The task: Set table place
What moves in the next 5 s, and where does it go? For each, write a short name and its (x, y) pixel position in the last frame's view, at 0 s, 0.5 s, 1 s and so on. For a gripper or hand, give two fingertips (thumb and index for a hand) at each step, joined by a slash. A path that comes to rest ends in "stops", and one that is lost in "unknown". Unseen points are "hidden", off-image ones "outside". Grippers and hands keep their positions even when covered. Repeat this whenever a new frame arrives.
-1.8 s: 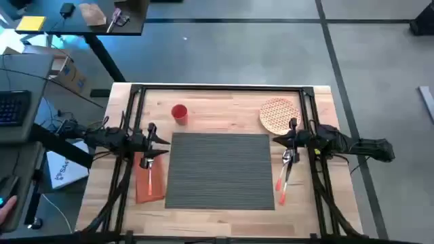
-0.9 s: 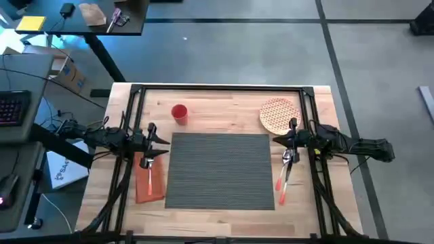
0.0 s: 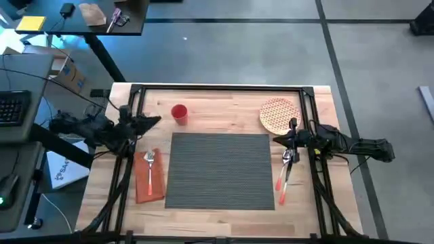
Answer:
fork with orange handle: (150, 172) (149, 173) (148, 173) (151, 174) (172, 175) (192, 167) (212, 160) (228, 154) (229, 150) stops
left gripper: (161, 119)/(161, 117) (156, 137)/(157, 136) (151, 156)/(153, 155) (151, 171)/(154, 170) (170, 172)/(173, 171) (190, 166)/(193, 165) (210, 160)/(213, 159) (226, 155)/(229, 154) stops
right gripper: (272, 140)/(272, 139) (272, 140)/(272, 139) (272, 140)/(272, 139) (272, 140)/(272, 139) (272, 140)/(272, 139) (270, 136)/(270, 134) (269, 131)/(269, 129) (259, 129)/(260, 124) (231, 131)/(235, 123) (231, 135)/(235, 125) (231, 137)/(235, 128)

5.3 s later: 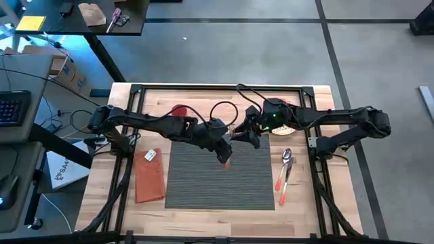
fork with orange handle: (230, 147) (231, 147) (271, 166) (290, 176) (290, 180) (289, 183) (289, 184) (286, 183) (283, 181) (279, 178) (279, 178)
spoon with orange handle: (283, 169) (283, 169) (284, 169) (301, 175) stops
knife with orange handle: (286, 182) (286, 182) (286, 182) (302, 189) (306, 191) stops
left gripper: (227, 157)/(230, 155) (223, 157)/(231, 154) (213, 157)/(222, 154) (209, 154)/(219, 152) (208, 153)/(218, 152) (207, 154)/(218, 153) (207, 154)/(218, 153) (207, 154)/(218, 153) (198, 156)/(209, 154) (173, 160)/(182, 159) (155, 160)/(162, 161)
right gripper: (230, 138)/(234, 131) (231, 136)/(232, 134) (266, 151)/(268, 150) (282, 163)/(284, 162) (281, 166)/(284, 165) (281, 167)/(284, 166) (280, 167)/(283, 165) (277, 171)/(279, 169) (275, 167)/(280, 166) (273, 162)/(279, 160) (273, 162)/(279, 160)
hand on the left: outside outside outside outside outside outside outside (38, 3)/(43, 12) (11, 14)/(21, 22) outside outside

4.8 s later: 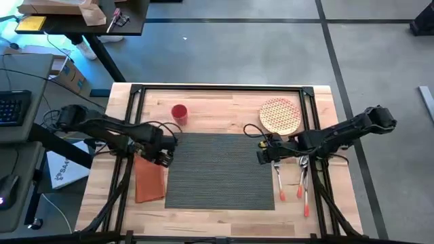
orange cloth napkin: (149, 176) (155, 175) (158, 175) (168, 173) (193, 168) (218, 163) (228, 163) (228, 166) (229, 164) (229, 158) (229, 145)
left gripper: (153, 161)/(161, 163) (158, 157)/(163, 158) (160, 154)/(166, 153) (166, 153)/(174, 152) (182, 158)/(188, 157) (198, 163)/(202, 161) (200, 171)/(203, 170) (194, 179)/(197, 177) (193, 171)/(196, 169) (192, 162)/(195, 160) (189, 153)/(192, 151)
right gripper: (273, 162)/(279, 160) (273, 162)/(279, 160) (273, 162)/(279, 160) (272, 162)/(278, 159) (269, 162)/(274, 158) (267, 161)/(270, 156) (251, 154)/(254, 149) (230, 144)/(234, 140) (230, 141)/(233, 138) (235, 137)/(237, 135) (247, 132)/(249, 131)

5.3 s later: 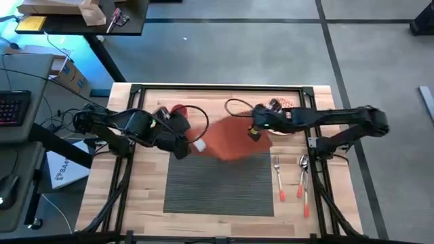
orange cloth napkin: (229, 138) (225, 150) (222, 159) (222, 159) (223, 159) (223, 160) (224, 160) (224, 160) (226, 162) (229, 166) (230, 177)
left gripper: (188, 147)/(190, 146) (182, 166)/(185, 165) (179, 182)/(181, 180) (183, 180)/(186, 179) (184, 177)/(189, 176) (198, 171)/(205, 166) (222, 165)/(226, 155) (237, 166)/(238, 155) (227, 173)/(229, 164) (204, 179)/(206, 174) (176, 189)/(178, 188)
right gripper: (254, 129)/(256, 128) (262, 155)/(264, 153) (269, 176)/(271, 174) (268, 180)/(271, 178) (265, 177)/(267, 175) (257, 155)/(258, 153) (255, 141)/(256, 139) (255, 141)/(256, 139) (259, 147)/(260, 144) (267, 160)/(269, 158) (279, 182)/(281, 180)

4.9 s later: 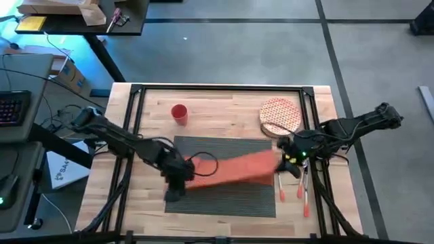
orange cloth napkin: (232, 169) (236, 177) (239, 176) (235, 180) (235, 181) (233, 181) (226, 179) (219, 177) (213, 176) stops
left gripper: (185, 184)/(188, 182) (180, 157)/(183, 156) (212, 132)/(214, 129) (243, 136)/(244, 129) (248, 156)/(252, 145) (230, 164)/(233, 155) (221, 159)/(224, 153) (212, 154)/(214, 150) (203, 152)/(205, 150) (198, 158)/(200, 156) (195, 161)/(197, 159)
right gripper: (275, 171)/(277, 169) (281, 154)/(282, 152) (271, 136)/(272, 134) (259, 146)/(260, 144) (258, 149)/(259, 147) (256, 149)/(258, 147) (250, 151)/(251, 147) (244, 152)/(244, 147) (235, 155)/(235, 147) (219, 162)/(219, 151) (220, 163)/(221, 156)

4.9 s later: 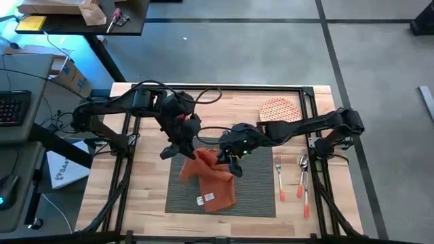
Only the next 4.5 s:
orange cloth napkin: (210, 179) (218, 177) (226, 175) (230, 174) (229, 174) (231, 177) (232, 178) (225, 151) (220, 144) (220, 143)
left gripper: (194, 159)/(196, 158) (198, 167)/(201, 165) (202, 175)/(205, 172) (201, 176)/(206, 172) (201, 171)/(207, 167) (196, 171)/(200, 169) (183, 166)/(186, 165) (189, 129)/(191, 127) (188, 119)/(193, 118) (188, 140)/(197, 137)
right gripper: (216, 164)/(217, 157) (236, 160)/(237, 155) (255, 157)/(257, 153) (263, 157)/(264, 154) (262, 159)/(264, 157) (267, 174)/(269, 171) (275, 190)/(277, 188) (266, 129)/(268, 127) (261, 114)/(264, 111) (258, 157)/(260, 150)

